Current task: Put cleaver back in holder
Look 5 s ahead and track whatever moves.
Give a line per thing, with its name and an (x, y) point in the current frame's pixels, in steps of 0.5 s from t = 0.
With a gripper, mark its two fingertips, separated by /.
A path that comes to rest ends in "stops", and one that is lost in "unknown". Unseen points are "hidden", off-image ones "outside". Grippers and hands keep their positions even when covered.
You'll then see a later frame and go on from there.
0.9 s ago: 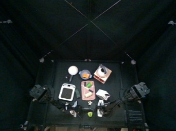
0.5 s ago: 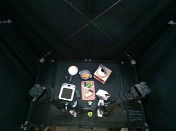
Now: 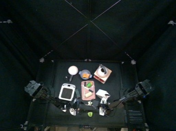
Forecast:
left gripper: (84, 104)/(85, 112) (85, 99)/(84, 106) (92, 93)/(88, 100) (94, 92)/(90, 99) (96, 93)/(92, 100) (97, 93)/(93, 100) (98, 93)/(96, 96) (98, 92)/(98, 94) stops
right gripper: (86, 105)/(88, 102) (92, 102)/(97, 96) (103, 98)/(108, 93) (105, 97)/(109, 92) (105, 97)/(109, 92) (105, 97)/(109, 92) (104, 97)/(109, 92) (103, 96)/(108, 92) (102, 96)/(107, 91) (101, 95)/(106, 90) (99, 94)/(105, 89)

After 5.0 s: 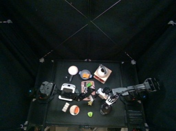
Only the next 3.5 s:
right gripper: (99, 94)/(105, 89) (98, 93)/(104, 88) (98, 93)/(104, 88) (99, 93)/(104, 88) (99, 93)/(104, 88) (98, 93)/(103, 87) (98, 93)/(103, 85) (98, 92)/(103, 84)

